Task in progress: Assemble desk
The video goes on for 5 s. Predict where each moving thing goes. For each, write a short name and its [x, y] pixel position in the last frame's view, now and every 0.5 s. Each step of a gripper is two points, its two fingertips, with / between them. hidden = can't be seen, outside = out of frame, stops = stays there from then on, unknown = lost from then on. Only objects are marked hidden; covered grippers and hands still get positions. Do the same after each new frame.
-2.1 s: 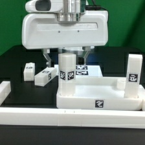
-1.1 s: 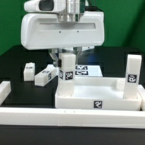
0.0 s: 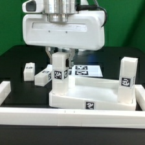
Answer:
white desk top: [94, 94] [93, 94] [92, 94] [92, 94] [92, 94] [92, 94] [92, 94] [91, 94] [87, 94] stops
white desk leg: [60, 74] [59, 74] [58, 74] [57, 74] [57, 74] [57, 74] [57, 74] [55, 73] [51, 72] stops
white desk leg: [127, 80] [125, 82] [124, 83] [123, 83] [123, 83] [123, 83] [123, 83] [121, 83] [112, 83] stops
gripper: [57, 65]/[67, 66] [54, 65]/[64, 66] [54, 56]/[74, 58] [66, 57]/[86, 59] [68, 59]/[86, 62] [72, 60]/[84, 64] [81, 64]/[84, 70] [89, 67]/[82, 73] [91, 72]/[81, 80] [93, 76]/[84, 85] [94, 79]/[86, 89]

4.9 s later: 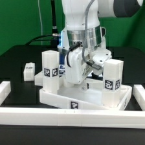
white desk top: [87, 94] [85, 94] [86, 95] [87, 95] [89, 96] [91, 96] [92, 93] [91, 91] [91, 87] [95, 87] [101, 87]
white desk leg: [51, 72] [50, 73] [51, 74] [52, 75] [54, 77] [61, 80] [72, 82] [92, 81] [106, 78] [117, 75] [127, 74]
white desk leg: [112, 83] [114, 84] [117, 83] [120, 83] [123, 82] [128, 78] [130, 74] [124, 66] [115, 60] [112, 59] [110, 58]
gripper: [94, 79]/[86, 89] [91, 82]/[89, 85] [91, 83]/[90, 84] [91, 83]/[90, 84] [88, 83]/[87, 84] [79, 83]/[79, 84] [76, 83]/[77, 83] [69, 82]/[70, 83] [67, 83]/[69, 83] [70, 84]/[72, 84] [74, 86]/[76, 86]

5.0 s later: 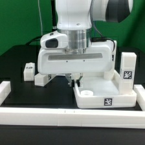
white desk top: [101, 87] [95, 85] [91, 84] [96, 85] [95, 86] [85, 86] [79, 87] [92, 92] [99, 96] [98, 97] [98, 97]
white desk leg: [127, 74] [124, 69] [122, 66] [128, 65] [128, 65] [116, 62] [106, 61] [118, 66] [126, 69] stops
white desk leg: [110, 58] [96, 57] [84, 56] [82, 57] [77, 57] [62, 59] [54, 60] [63, 64] [68, 67] stops
white desk leg: [46, 76] [46, 76] [45, 76] [43, 76] stops
gripper: [74, 86]/[76, 86] [72, 87]/[74, 86] [67, 87]/[69, 87] [82, 90]/[83, 90] [82, 91]/[83, 91] [84, 94]/[84, 93] [81, 95]/[81, 94] [98, 103]/[98, 102] [105, 108]/[105, 107] [104, 105]/[104, 102] [97, 85]/[97, 72]

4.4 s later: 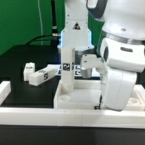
gripper: [103, 107]/[103, 105] [100, 90]/[100, 77] [86, 66]/[88, 57] [79, 63]/[83, 54] [58, 64]/[74, 57] [52, 58]/[74, 55] [26, 43]/[53, 43] [27, 44]/[55, 46] [15, 54]/[41, 55] [10, 59]/[34, 60] [10, 64]/[31, 65]

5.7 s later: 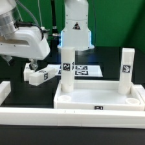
white desk leg: [43, 76] [43, 76] [43, 76] [43, 76] [43, 76] [43, 76] [46, 76] stops
gripper: [14, 66]/[32, 69] [17, 67]/[34, 70] [19, 68]/[36, 71] [21, 72]/[39, 75] [27, 78]/[44, 82] [29, 80]/[43, 83] [36, 81]/[36, 81] [34, 81]/[34, 81] [32, 81]/[45, 83] [30, 81]/[48, 83] [32, 80]/[50, 83]

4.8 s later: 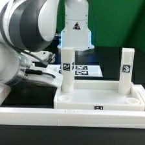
white desk leg: [47, 76] [47, 76] [51, 73] [53, 71] stops
white desk leg: [29, 72] [29, 72] [26, 72] [23, 72] stops
gripper: [31, 80]/[49, 83] [32, 80]/[50, 83] [39, 81]/[43, 82] [38, 81]/[38, 81] [33, 79]/[40, 79] [33, 60]/[51, 59] [32, 59]/[51, 57] [35, 45]/[53, 39] [44, 41]/[62, 37] [53, 43]/[72, 35] [55, 45]/[75, 38]

